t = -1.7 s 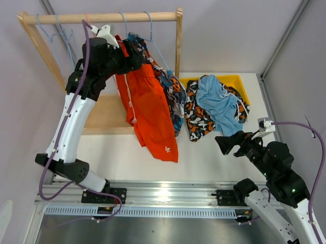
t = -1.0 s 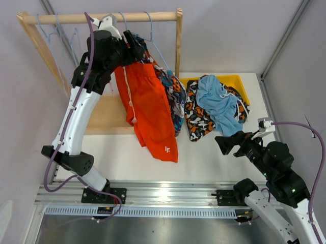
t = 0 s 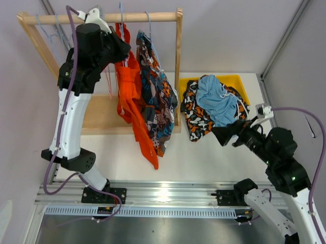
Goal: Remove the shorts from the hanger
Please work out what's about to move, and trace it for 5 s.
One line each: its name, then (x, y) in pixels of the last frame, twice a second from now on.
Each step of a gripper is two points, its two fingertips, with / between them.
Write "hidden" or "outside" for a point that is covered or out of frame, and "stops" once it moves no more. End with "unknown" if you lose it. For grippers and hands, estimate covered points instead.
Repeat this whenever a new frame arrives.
orange shorts: (132, 95) (128, 96) (125, 97) (124, 114) (119, 110) (114, 93) (111, 95) (113, 107) (132, 121) (132, 130) (159, 158)
light blue wire hanger: (124, 44) (119, 47) (113, 51) (112, 72) (107, 66) (98, 56) (95, 55) (99, 64) (102, 71) (96, 117) (96, 115)
robot's left gripper: (129, 47)/(129, 47) (121, 47)/(121, 47) (120, 57)/(120, 57) (121, 75)/(121, 75) (122, 81)/(122, 81) (103, 54)/(103, 54) (101, 55)/(101, 55) (102, 52)/(102, 52) (107, 58)/(107, 58) (101, 103)/(101, 103) (99, 102)/(99, 102)
robot's right gripper: (212, 127)/(227, 124) (141, 118)/(160, 104) (109, 128)/(128, 113) (125, 132)/(125, 132) (124, 147)/(129, 145) (118, 171)/(136, 156) (112, 135)/(133, 124) (120, 149)/(120, 149) (136, 169)/(136, 169) (141, 103)/(141, 103) (173, 158)/(173, 158)

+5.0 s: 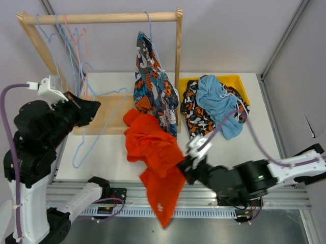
orange shorts: (157, 160) (210, 115) (236, 78) (218, 89) (217, 94) stops
light blue wire hanger: (96, 115) (100, 117) (104, 118) (103, 115) (104, 77) (114, 55) stops
robot's left gripper: (99, 102)/(99, 102) (101, 108)/(101, 108) (108, 107)/(108, 107) (109, 109)/(109, 109) (103, 68)/(103, 68) (118, 43)/(118, 43) (110, 48)/(110, 48) (94, 51)/(111, 44) (123, 44)/(138, 41) (152, 52)/(165, 50) (163, 53)/(163, 53)
robot's right gripper: (173, 158)/(173, 158) (244, 72)/(244, 72) (260, 5)/(260, 5) (217, 87)/(222, 88) (206, 108)/(223, 111) (203, 139)/(218, 136) (201, 142)/(217, 140) (205, 144)/(220, 142) (204, 142)/(220, 140) stops

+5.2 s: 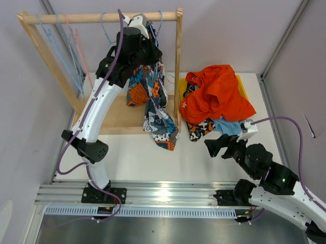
teal and orange patterned shorts: (152, 91) (146, 90) (145, 90) (143, 91) (153, 108) (161, 111) (210, 103) (265, 84) (238, 62) (226, 88) (221, 93)
light blue wire hanger: (155, 49) (140, 46) (139, 47) (136, 57) (132, 63) (137, 103) (132, 122) (131, 133) (132, 135) (135, 132) (135, 124)
robot's left gripper: (161, 53)/(161, 53) (147, 49)/(147, 49) (146, 52)/(146, 52) (142, 56)/(142, 56) (137, 57)/(137, 57) (139, 99)/(139, 99) (127, 127)/(127, 127) (132, 131)/(132, 131) (134, 132)/(134, 132) (138, 129)/(138, 129) (137, 125)/(137, 125)
robot's right gripper: (205, 140)/(222, 138) (160, 116)/(179, 107) (131, 125)/(150, 114) (140, 139)/(140, 139) (153, 160)/(153, 160) (164, 84)/(164, 84) (222, 79)/(222, 79) (267, 4)/(267, 4) (248, 11)/(248, 11) (215, 75)/(215, 75) (203, 88)/(206, 89)

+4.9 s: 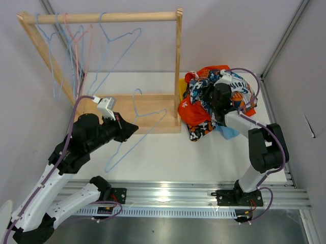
light blue wire hanger: (135, 130) (135, 97) (142, 52) (138, 52) stops
robot's left gripper: (138, 127)/(138, 127) (137, 98)/(137, 98) (144, 43)/(144, 43) (141, 49)/(141, 49) (125, 60)/(145, 57) (95, 113)/(113, 112) (82, 138)/(99, 134) (83, 134)/(101, 131) (87, 132)/(106, 131) (94, 130)/(113, 131) (99, 129)/(118, 133)
robot's right gripper: (205, 89)/(205, 89) (212, 70)/(229, 75) (225, 102)/(240, 102) (223, 125)/(237, 124) (223, 127)/(237, 127) (227, 132)/(243, 131) (232, 133)/(250, 135) (226, 132)/(244, 133) (228, 133)/(246, 133) stops

